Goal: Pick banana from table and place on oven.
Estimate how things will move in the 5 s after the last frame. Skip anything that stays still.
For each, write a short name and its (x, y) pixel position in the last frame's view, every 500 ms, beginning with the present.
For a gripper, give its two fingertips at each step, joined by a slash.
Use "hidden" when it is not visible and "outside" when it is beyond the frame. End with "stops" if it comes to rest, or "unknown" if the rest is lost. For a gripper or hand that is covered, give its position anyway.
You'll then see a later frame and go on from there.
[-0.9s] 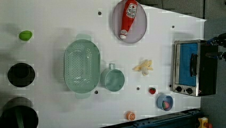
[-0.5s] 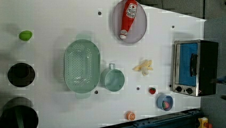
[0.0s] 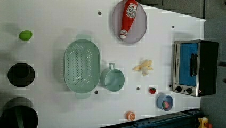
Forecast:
peeled toy banana: (144, 67) (144, 67) (144, 67) (147, 66) (151, 66) (155, 65) (185, 68) (217, 65) (222, 69) (221, 74) (221, 75)
robot gripper: (219, 64)/(225, 76) (189, 62)/(196, 74) (158, 61)/(167, 72) (151, 62)/(159, 71) (151, 63)/(159, 70) (151, 64)/(159, 69) (184, 66)/(190, 71) (217, 62)/(220, 67) (221, 66)/(225, 70) (218, 72)/(223, 74) (219, 72)/(225, 74)

